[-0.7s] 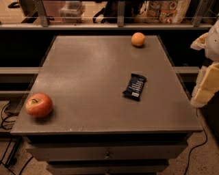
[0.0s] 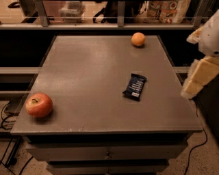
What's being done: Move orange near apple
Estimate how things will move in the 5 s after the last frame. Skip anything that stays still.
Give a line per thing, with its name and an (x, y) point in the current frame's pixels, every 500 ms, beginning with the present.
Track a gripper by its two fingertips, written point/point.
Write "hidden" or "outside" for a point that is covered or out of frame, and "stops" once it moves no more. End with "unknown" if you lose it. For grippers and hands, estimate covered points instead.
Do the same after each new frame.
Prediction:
orange: (138, 39) (138, 39) (138, 39) (138, 39) (138, 39) (138, 39) (138, 39) (138, 39) (138, 39) (137, 39) (134, 37)
robot gripper: (185, 95)/(189, 40) (174, 84)/(184, 34) (163, 73)/(179, 28) (152, 62)/(172, 23) (146, 52)/(165, 21) (142, 46)/(159, 21) (138, 45)/(154, 22) (135, 43)/(148, 24) (131, 43)/(142, 27) (129, 43)/(137, 30) (127, 41)/(133, 30)

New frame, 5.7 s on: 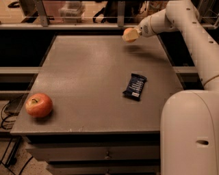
orange: (130, 35) (125, 29) (120, 30) (112, 36) (101, 48) (95, 56) (90, 59) (78, 71) (65, 80) (57, 86) (59, 90)
robot gripper: (124, 38)/(129, 30) (120, 33)/(125, 24) (115, 35)/(119, 25) (107, 41)/(111, 30) (97, 54)/(100, 42) (91, 62)/(94, 49) (87, 65)/(89, 53) (75, 77)/(76, 64) (63, 87)/(64, 72) (57, 94)/(59, 76) (63, 99)/(67, 73)

